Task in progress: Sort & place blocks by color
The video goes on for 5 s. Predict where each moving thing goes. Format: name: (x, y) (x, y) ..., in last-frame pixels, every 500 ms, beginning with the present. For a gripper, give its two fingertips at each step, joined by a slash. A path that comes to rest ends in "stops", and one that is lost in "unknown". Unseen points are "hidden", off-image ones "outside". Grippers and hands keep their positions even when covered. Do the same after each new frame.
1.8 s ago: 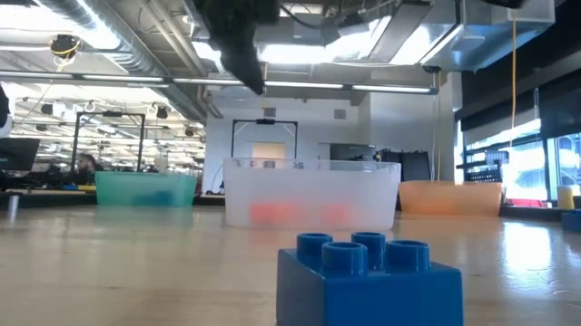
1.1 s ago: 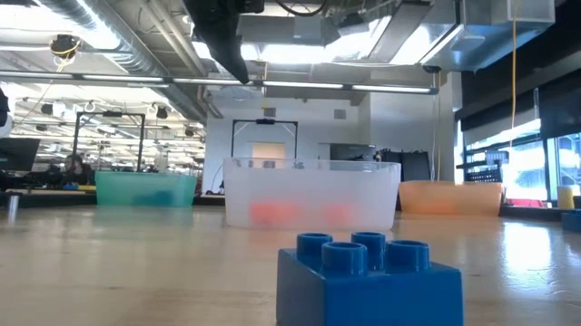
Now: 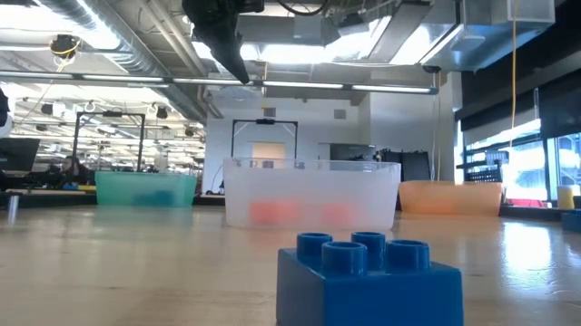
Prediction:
red brick: hidden hidden hidden hidden hidden hidden hidden hidden (470, 134) (354, 129) (336, 175)
robot's left gripper: (247, 81)/(245, 76) (248, 78)/(244, 72) (248, 78)/(243, 72) (248, 78)/(243, 72) (248, 78)/(243, 72) (248, 78)/(243, 72) (248, 78)/(244, 72) (246, 79)/(242, 72) (233, 86)/(227, 80) (231, 88)/(227, 82) (226, 90)/(224, 84)
robot's right gripper: outside outside outside outside outside outside outside outside (450, 131)/(457, 144) (336, 130)/(342, 139) (332, 180)/(335, 186)

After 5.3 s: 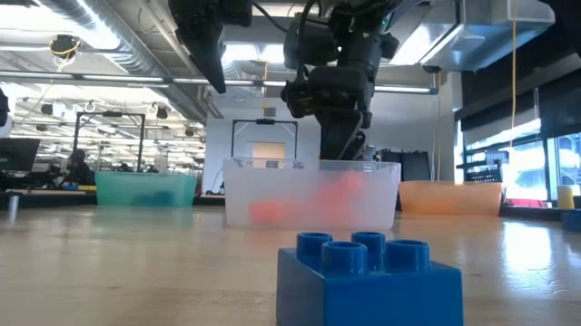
red brick: (336, 191) (313, 214) stops
long blue brick: (576, 220) (576, 220) (576, 220) (576, 220) (568, 219) (556, 218) (551, 218) (551, 218) (551, 218) (551, 218) (522, 212)
robot's left gripper: (224, 91)/(222, 85) (212, 91)/(209, 85) (208, 79)/(205, 73) stops
robot's right gripper: (324, 175)/(329, 185) (344, 97)/(352, 115) (456, 89)/(475, 98) (564, 159)/outside (578, 216)/outside outside (575, 201)/outside (567, 195)/(540, 192) (569, 196)/(536, 193) (578, 231)/(543, 220) (565, 236)/(547, 230)

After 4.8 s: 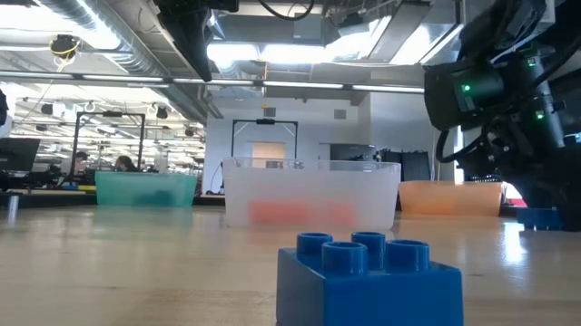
long blue brick: (551, 218) (479, 202) (390, 132) (336, 68) (325, 39) (326, 37) (326, 38) (327, 44) (294, 70) (238, 109) (197, 141)
robot's left gripper: (209, 79)/(206, 73) (210, 79)/(207, 72) (236, 67)/(232, 61) (278, 35)/(267, 41) outside/(290, 12) (321, 9)/(307, 26) (329, 26)/(316, 41) (323, 40)/(316, 48) (311, 49)/(305, 55) (259, 99)/(258, 102) (173, 131)/(178, 132)
robot's right gripper: outside/(551, 232) (491, 216)/(479, 211) (393, 146)/(388, 144) (331, 70)/(327, 77) (323, 44)/(317, 55) (320, 38)/(313, 50) (323, 38)/(316, 50) (322, 49)/(315, 60) (338, 53)/(326, 73) (364, 37)/(357, 53) (368, 39)/(361, 50)

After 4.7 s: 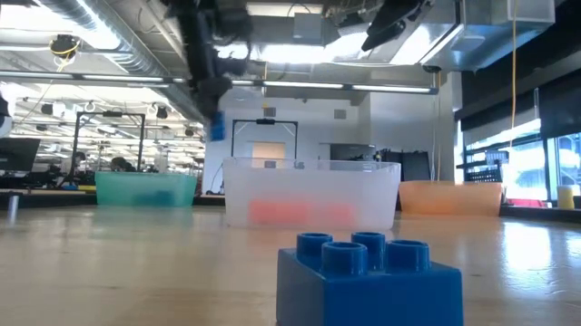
long blue brick: (216, 125) (185, 151) (153, 178) (154, 179) (148, 189) (142, 197) stops
robot's left gripper: (217, 121)/(219, 122) (163, 141)/(169, 142) (147, 176)/(153, 178) (148, 170)/(158, 173) (150, 163)/(159, 165) (159, 158)/(167, 159) (196, 101)/(199, 96) (190, 65)/(191, 57) (170, 33)/(166, 20) (152, 13)/outside (148, 7)/outside
robot's right gripper: (367, 36)/(362, 50) (368, 39)/(361, 50) (365, 37)/(358, 48) (363, 36)/(357, 47) (366, 38)/(360, 50) (369, 39)/(362, 51) (384, 27)/(367, 45) outside/(370, 11) outside outside (489, 5)/(336, 113)

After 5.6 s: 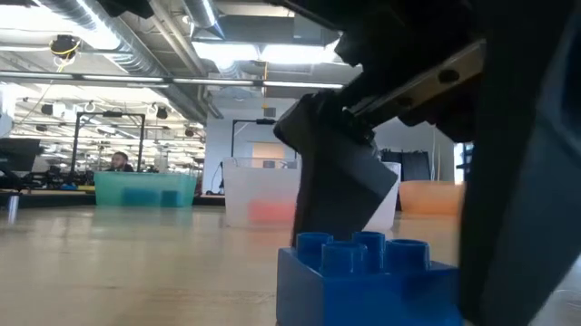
square blue brick: (368, 288) (340, 282) (310, 247) (246, 119) (214, 44) (231, 49) (241, 53) (242, 56) (236, 48) (229, 36) (228, 35)
robot's left gripper: (149, 8)/outside (150, 7)/outside (151, 8)/outside (158, 19)/(153, 6) (152, 13)/(150, 3) (160, 12)/(153, 10) (172, 18)/(171, 19) (178, 35)/(176, 39) (189, 40)/(182, 47) (208, 21)/(200, 29) (221, 27)/(213, 36)
robot's right gripper: outside/(312, 298) outside/(298, 308) (296, 268)/(277, 259) (198, 84)/(196, 95) (212, 43)/(210, 48) (220, 39)/(220, 43) (237, 62)/(237, 64) (237, 62)/(239, 66) (230, 51)/(231, 57) (223, 37)/(223, 45) (221, 33)/(221, 42)

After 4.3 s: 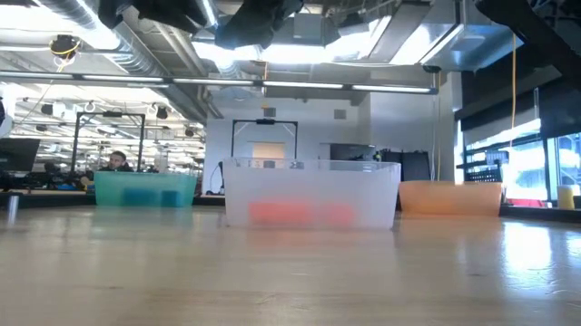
robot's left gripper: (205, 24)/(199, 31) (218, 23)/(210, 32) (224, 23)/(217, 32) (223, 24)/(216, 33) (220, 22)/(217, 27) (221, 19)/(217, 26) (222, 18)/(217, 26) stops

